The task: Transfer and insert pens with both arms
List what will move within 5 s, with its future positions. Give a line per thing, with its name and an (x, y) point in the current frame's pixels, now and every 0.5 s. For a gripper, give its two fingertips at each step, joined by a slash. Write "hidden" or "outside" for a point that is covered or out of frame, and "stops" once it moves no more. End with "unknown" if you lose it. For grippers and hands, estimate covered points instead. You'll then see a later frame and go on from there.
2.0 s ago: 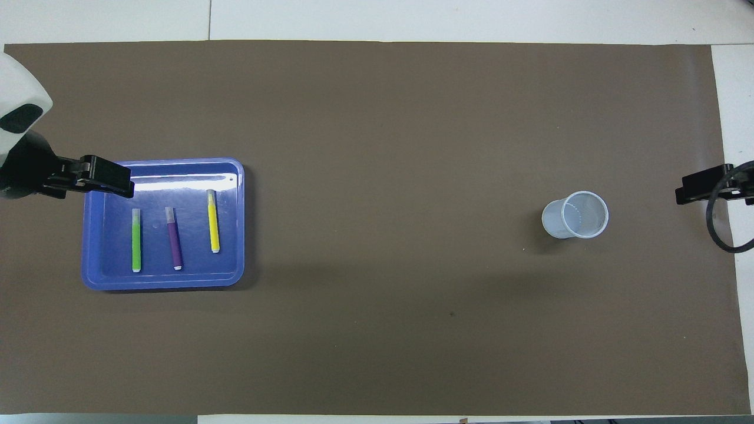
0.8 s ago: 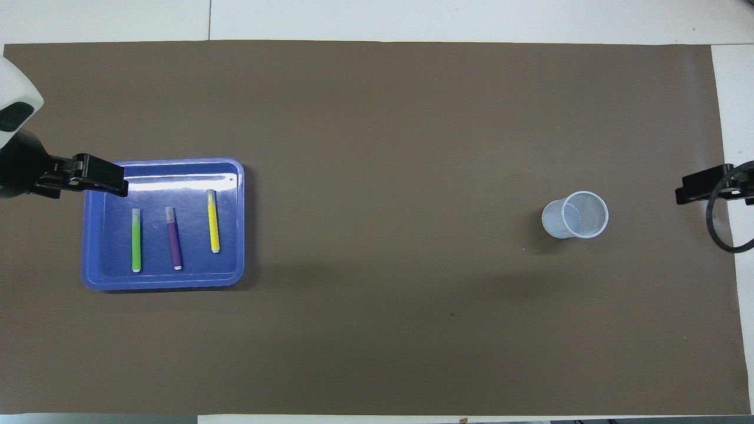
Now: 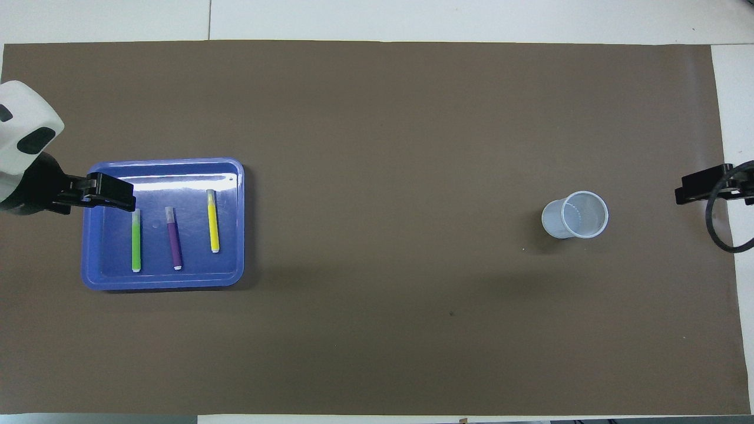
green pen: (135, 240) (135, 240) (135, 240) (135, 240) (135, 240) (135, 240) (135, 240) (139, 238) (165, 226) (204, 216) (311, 212)
robot's left gripper: (129, 203)/(68, 206) (99, 217)/(45, 219) (135, 222)/(92, 220) (141, 224)/(102, 223) (151, 228)/(119, 227) (149, 228)/(123, 227) (140, 228)/(131, 227) (139, 226)/(131, 226) (141, 209)/(133, 210) (204, 199)/(197, 205) (300, 205)/(297, 214)
robot's right gripper: (742, 197)/(680, 197) (742, 197)/(680, 197) (742, 197)/(680, 197) (742, 197)/(680, 197) (742, 197)/(680, 197) (743, 198)/(681, 197) (734, 195)/(674, 198) (707, 192)/(654, 196) (653, 203)/(614, 203) (599, 210)/(573, 200) (547, 210)/(527, 196)

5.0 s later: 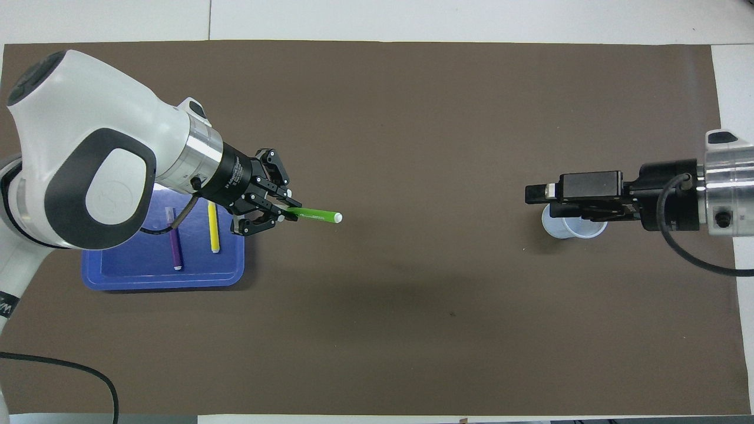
green pen: (306, 213) (381, 202) (398, 198) (406, 201) (408, 201) (407, 200) (423, 200) (501, 200) (590, 193) (592, 203) (584, 210)
robot's left gripper: (295, 205)/(292, 215) (364, 197)/(364, 207) (382, 195)/(382, 205) (392, 198)/(392, 208) (393, 197)/(393, 207) (391, 195)/(391, 205) (390, 186)/(391, 213) (348, 157)/(345, 213) (288, 167)/(267, 216) (201, 181)/(163, 214) (177, 206)/(132, 213)
robot's right gripper: (548, 210)/(529, 196) (478, 208)/(450, 195) (467, 200)/(443, 185) (444, 194)/(425, 184) (440, 193)/(425, 185) (435, 190)/(429, 187) (436, 191)/(430, 188) (548, 182)/(540, 183) (621, 169)/(612, 173) (604, 186)/(596, 190) (597, 196)/(590, 200)

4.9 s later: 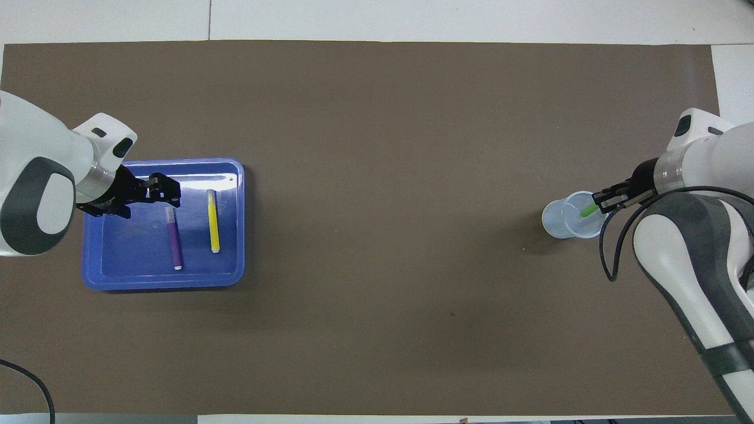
green pen: (587, 211) (575, 206) (570, 221) (572, 215) (573, 214) (573, 214) (573, 214) (573, 214) (573, 214) (573, 214) hidden
purple pen: (173, 238) (173, 238) (173, 238) (173, 238) (172, 239) (169, 228) (206, 209) (274, 197) (343, 192) (377, 188) (386, 187)
robot's left gripper: (174, 201)/(129, 212) (179, 218)/(137, 222) (185, 220)/(148, 224) (182, 223)/(158, 225) (173, 223)/(166, 224) (160, 211)/(152, 212) (199, 190)/(192, 196) (268, 183)/(265, 192) (341, 178)/(340, 189) (358, 182)/(358, 192) (367, 182)/(367, 193)
robot's right gripper: (598, 196)/(590, 199) (611, 189)/(592, 197) (572, 169)/(558, 169) (524, 159)/(515, 143) (483, 152)/(472, 129) (472, 150)/(460, 124) (457, 163)/(441, 134) (436, 179)/(416, 155) (426, 189)/(406, 174) (432, 184)/(412, 174) (421, 175)/(403, 165)

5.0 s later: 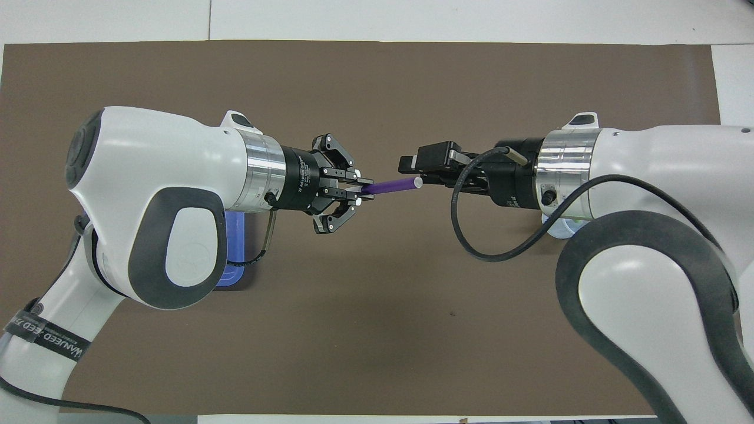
purple pen: (386, 187) (386, 185) (383, 182) (393, 193) (478, 190) (582, 183) (607, 198) (597, 217) (592, 220) (589, 215) (587, 210)
robot's left gripper: (367, 183)/(367, 193) (367, 181)/(368, 191) (365, 177)/(366, 187) (369, 177)/(369, 192) (343, 144)/(347, 201) (284, 155)/(268, 207) (237, 197)/(198, 223) (222, 220)/(179, 225) (224, 221)/(184, 221) (223, 218)/(188, 217) (217, 217)/(197, 217)
robot's right gripper: (421, 174)/(403, 164) (419, 178)/(402, 169) (413, 178)/(405, 175) (417, 184)/(410, 181) (484, 188)/(476, 187) (640, 168)/(633, 172) (626, 186)/(619, 190) (615, 208)/(608, 212) (625, 205)/(604, 215) (714, 185)/(663, 205) (720, 192)/(663, 207)

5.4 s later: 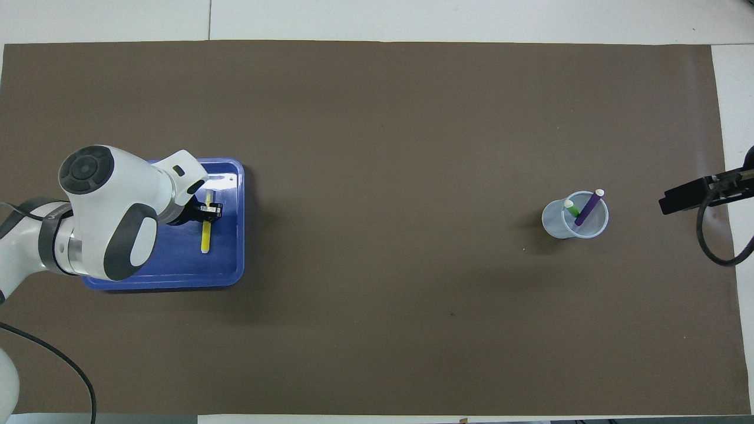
yellow pen: (207, 221) (201, 219) (186, 216) (221, 202) (284, 194) (350, 193) (402, 209) (421, 213) (421, 210) (420, 209) (415, 208)
robot's left gripper: (210, 216)/(203, 216) (204, 215)/(198, 215) (189, 208)/(181, 208) (217, 190)/(211, 195) (285, 183)/(282, 192) (348, 187)/(347, 197) (402, 204)/(402, 215) (412, 206)/(414, 216) stops
robot's right gripper: (722, 194)/(664, 206) (719, 193)/(661, 203) (722, 190)/(663, 199) (724, 191)/(665, 199) (698, 192)/(644, 199) (630, 206)/(597, 199) (543, 204)/(507, 186) (485, 206)/(450, 191) (466, 205)/(435, 192) (454, 200)/(432, 191) (446, 199)/(438, 196)

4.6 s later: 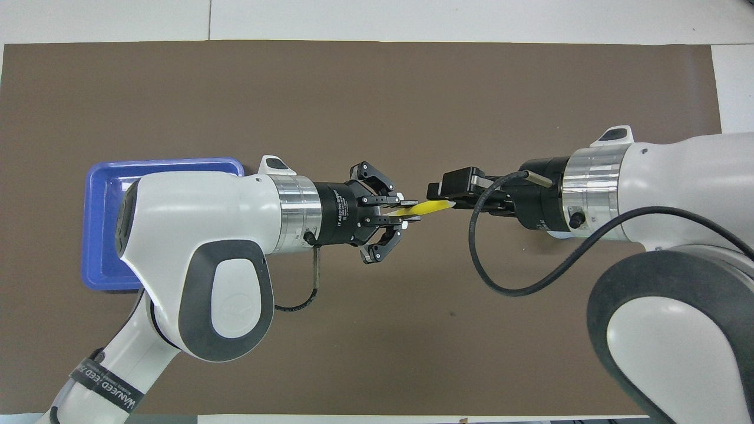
yellow pen: (419, 208) (414, 207) (470, 202) (533, 196) (597, 194) (583, 207) (584, 213) stops
robot's left gripper: (412, 203)/(414, 213) (412, 200)/(413, 211) (406, 182)/(415, 223) (360, 146)/(375, 204) (355, 144)/(371, 202) (360, 147)/(371, 207) (275, 175)/(259, 226) (150, 191)/(103, 219) (112, 213)/(46, 214) (120, 216)/(57, 213) (112, 207)/(46, 205)
robot's right gripper: (454, 200)/(432, 192) (446, 199)/(438, 196) (453, 202)/(446, 199) (566, 180)/(556, 181) (616, 178)/(608, 182) (598, 192)/(591, 195) (656, 172)/(619, 190) (709, 187)/(652, 206) (720, 194)/(662, 206) (713, 196)/(655, 204) (724, 195)/(665, 201)

